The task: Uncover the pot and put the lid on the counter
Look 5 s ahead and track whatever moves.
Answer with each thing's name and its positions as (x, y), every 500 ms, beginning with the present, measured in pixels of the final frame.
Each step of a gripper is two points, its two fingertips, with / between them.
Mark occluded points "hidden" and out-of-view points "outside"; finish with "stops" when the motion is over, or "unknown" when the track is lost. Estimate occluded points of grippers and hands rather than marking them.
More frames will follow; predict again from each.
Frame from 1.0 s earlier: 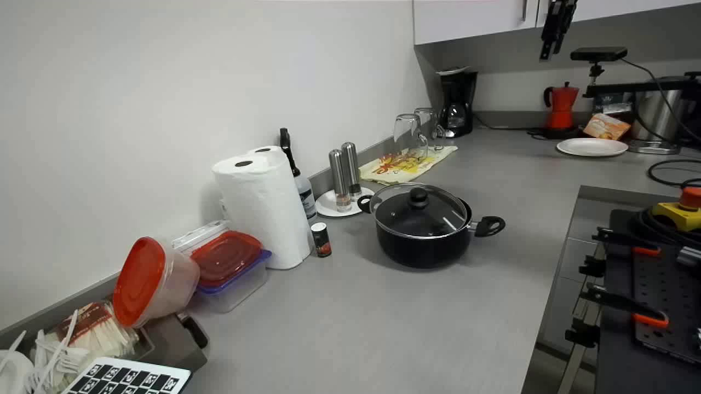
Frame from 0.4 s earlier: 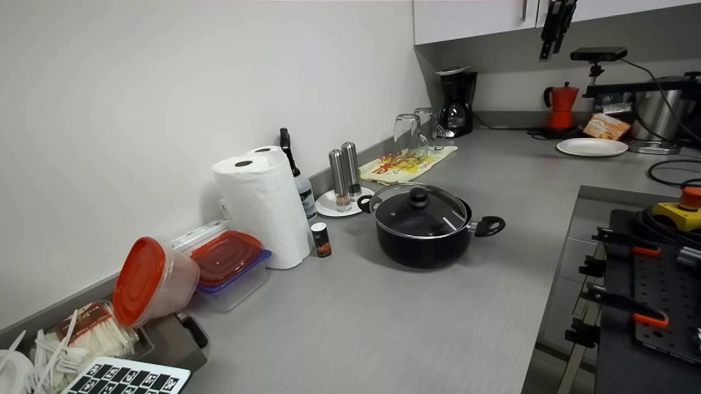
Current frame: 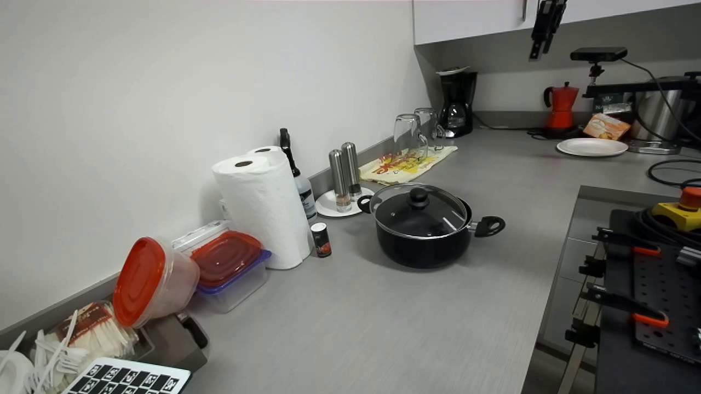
gripper: (541, 53)/(532, 61) (478, 59)/(465, 65) (445, 97)/(433, 105) (433, 129)/(421, 139) (433, 157)/(422, 169) (421, 167)/(409, 182) (423, 174)/(410, 191) (422, 177)/(408, 194) (421, 180)/(408, 198) (421, 185)/(409, 202) (415, 191)/(408, 201)

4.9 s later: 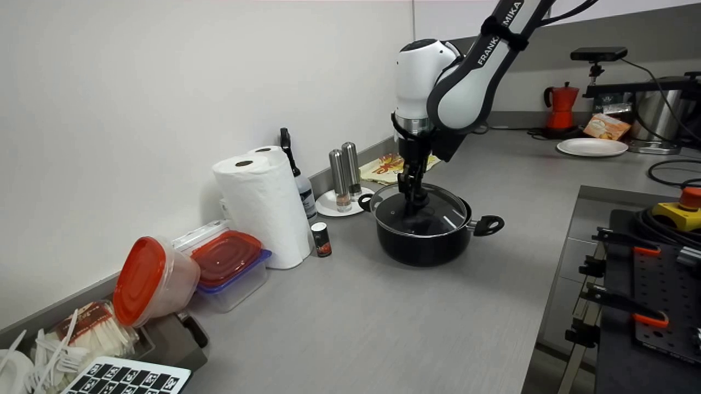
glass lid with black knob: (419, 209) (419, 208) (410, 196) (396, 198) (389, 220) (385, 251) (388, 290) (397, 330) (402, 356) (404, 367) (406, 372)
gripper: (415, 191)/(408, 201) (415, 191)/(408, 200) (407, 178)/(400, 187) (393, 173)/(386, 183) (378, 188)/(374, 200) (371, 215)/(370, 232) (372, 258)/(374, 279) (380, 300)/(382, 325) (385, 330)/(388, 358) (385, 337)/(388, 365) (387, 344)/(390, 372)

